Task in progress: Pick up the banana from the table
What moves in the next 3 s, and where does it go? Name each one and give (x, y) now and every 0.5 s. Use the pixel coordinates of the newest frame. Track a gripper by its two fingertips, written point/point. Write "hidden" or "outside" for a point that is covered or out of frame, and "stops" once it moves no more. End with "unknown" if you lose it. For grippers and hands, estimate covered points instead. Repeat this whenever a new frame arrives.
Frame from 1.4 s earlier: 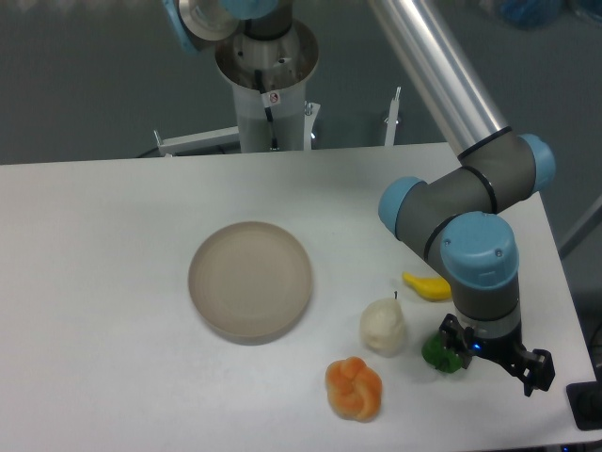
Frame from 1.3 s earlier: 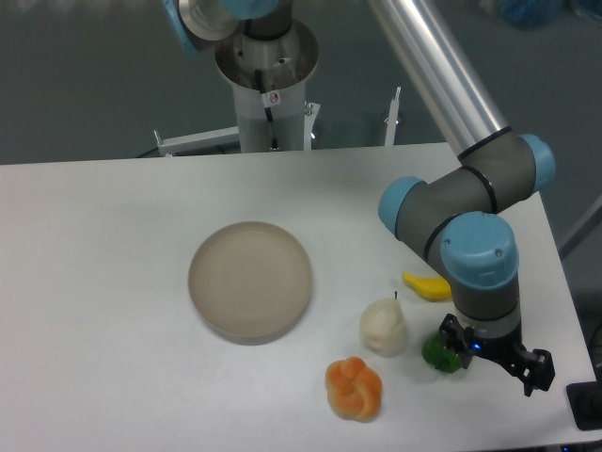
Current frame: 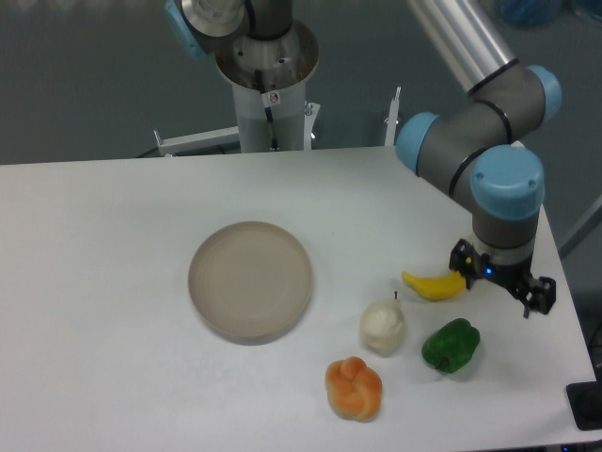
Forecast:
gripper: (529, 311)/(476, 285) (508, 278)/(462, 250) (494, 277)/(450, 252) (491, 281)/(448, 255) (480, 278)/(455, 264) (478, 277)/(460, 266) (488, 277)/(471, 267)

